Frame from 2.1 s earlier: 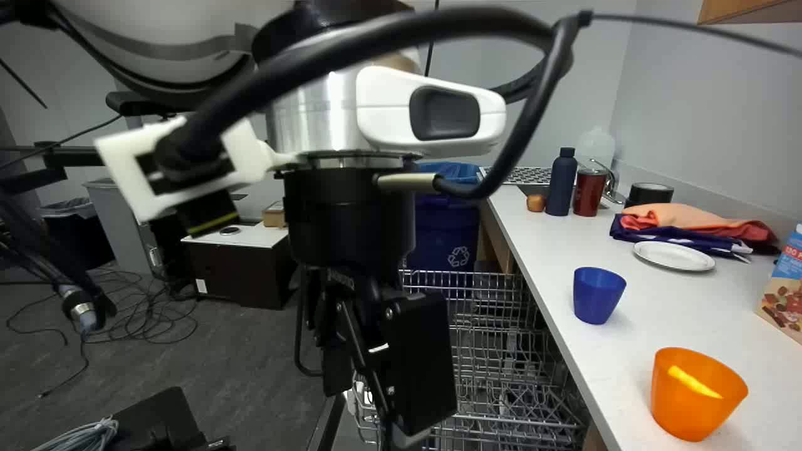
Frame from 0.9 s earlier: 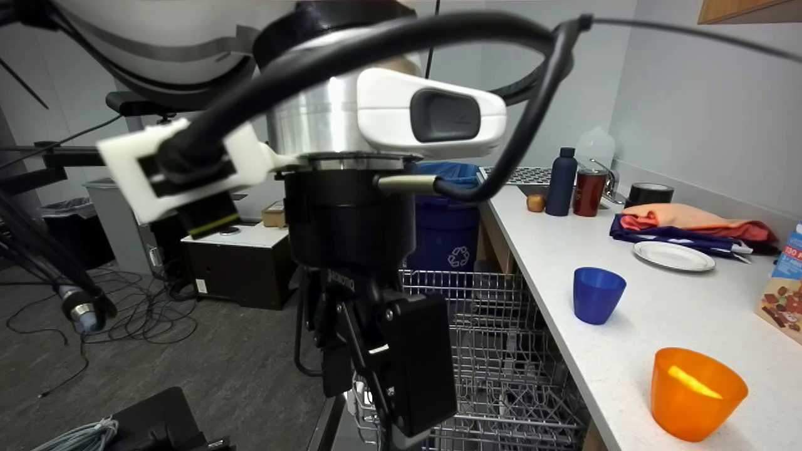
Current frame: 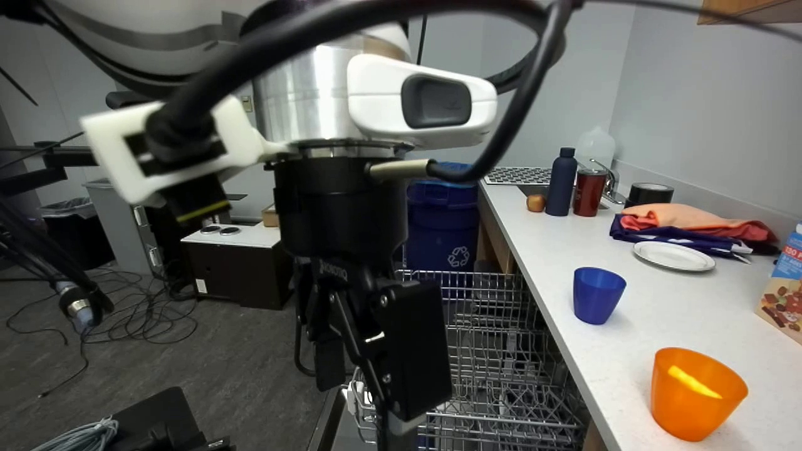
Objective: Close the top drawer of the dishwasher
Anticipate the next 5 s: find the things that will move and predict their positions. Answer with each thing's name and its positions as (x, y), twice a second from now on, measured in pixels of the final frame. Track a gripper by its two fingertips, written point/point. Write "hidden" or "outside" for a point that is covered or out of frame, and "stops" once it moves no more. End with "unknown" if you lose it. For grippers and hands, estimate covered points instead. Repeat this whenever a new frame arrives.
gripper: outside/(335, 388) (421, 333)/(351, 317) (418, 270)/(358, 261) (412, 263)/(359, 255) (412, 263)/(359, 255) (422, 245)/(372, 243) (398, 263)/(355, 259) (393, 267)/(351, 265) (392, 268)/(351, 266) (392, 280)/(353, 279) (392, 287)/(355, 287)

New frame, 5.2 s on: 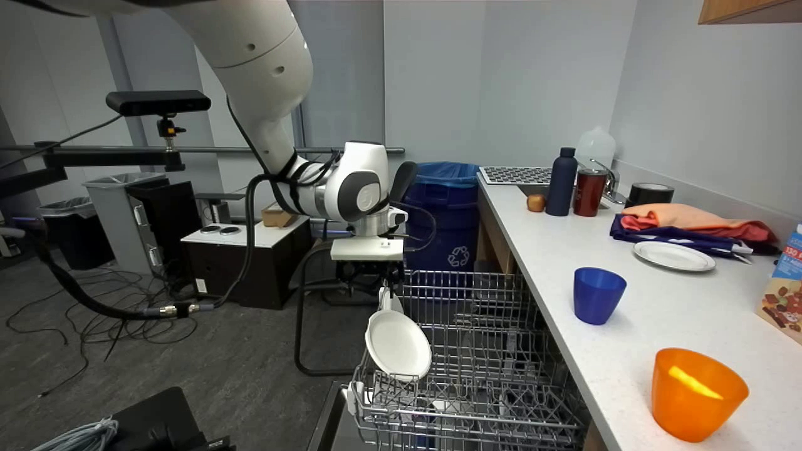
gray wire dishwasher rack: (466, 361) (466, 361) (466, 361) (466, 361) (466, 361) (466, 361) (466, 361) (466, 361) (490, 363) (504, 364) (516, 365)
white plate: (399, 346) (399, 346) (399, 346) (399, 346) (399, 346) (399, 346) (399, 346) (399, 346) (427, 351) (452, 349) (474, 348)
gripper: (390, 295)/(354, 294) (397, 304)/(361, 305) (378, 295)/(343, 296) (373, 302)/(339, 301) (369, 311)/(335, 310) (365, 315)/(348, 315) (365, 316)/(365, 316) (373, 316)/(372, 316) (398, 320)/(398, 320) (441, 317)/(441, 317) (461, 309)/(461, 309)

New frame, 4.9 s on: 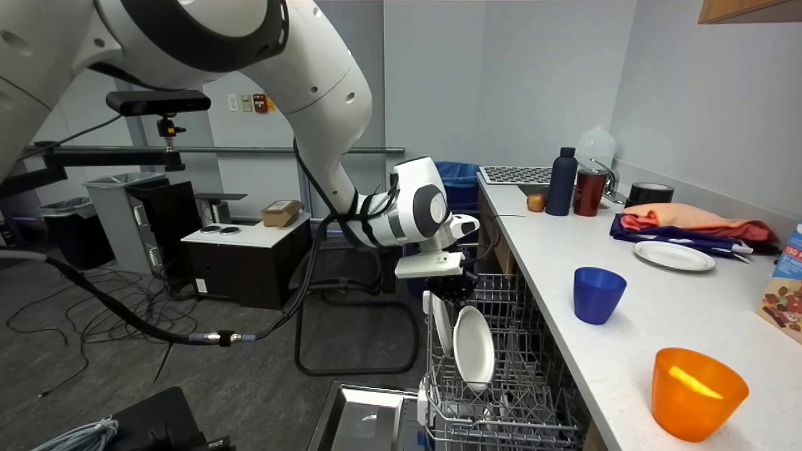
gray wire dishwasher rack: (516, 365) (516, 365) (516, 365) (516, 365) (520, 365) (529, 366) (538, 367) (540, 367) stops
white plate: (474, 348) (474, 348) (474, 348) (474, 348) (477, 349) (486, 350) (495, 351) (497, 351) stops
gripper: (461, 311)/(460, 311) (420, 293)/(419, 293) (402, 313)/(401, 313) (413, 332)/(413, 332) (433, 338)/(433, 338) (454, 342)/(453, 342) (488, 341)/(488, 341) (456, 303)/(456, 303) (430, 304)/(429, 304) (435, 333)/(435, 333) (456, 346)/(455, 346)

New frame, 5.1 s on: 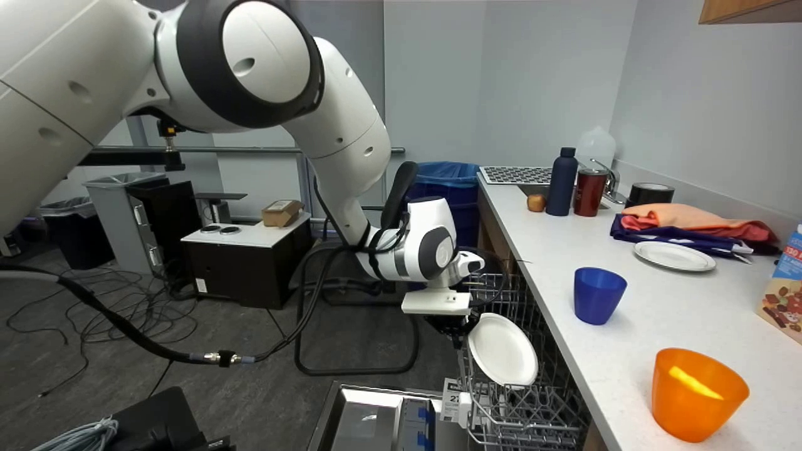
gray wire dishwasher rack: (546, 367) (561, 368) (575, 370) stops
white plate: (503, 351) (517, 352) (534, 353) stops
gripper: (458, 346)/(458, 345) (478, 346)/(478, 346) (496, 351)/(496, 351) (499, 351)/(499, 351) (473, 319)/(473, 319) (460, 331)/(460, 331) (475, 343)/(474, 343) (497, 341)/(497, 341) (518, 341)/(518, 341) (514, 332)/(514, 332) (491, 292)/(491, 292)

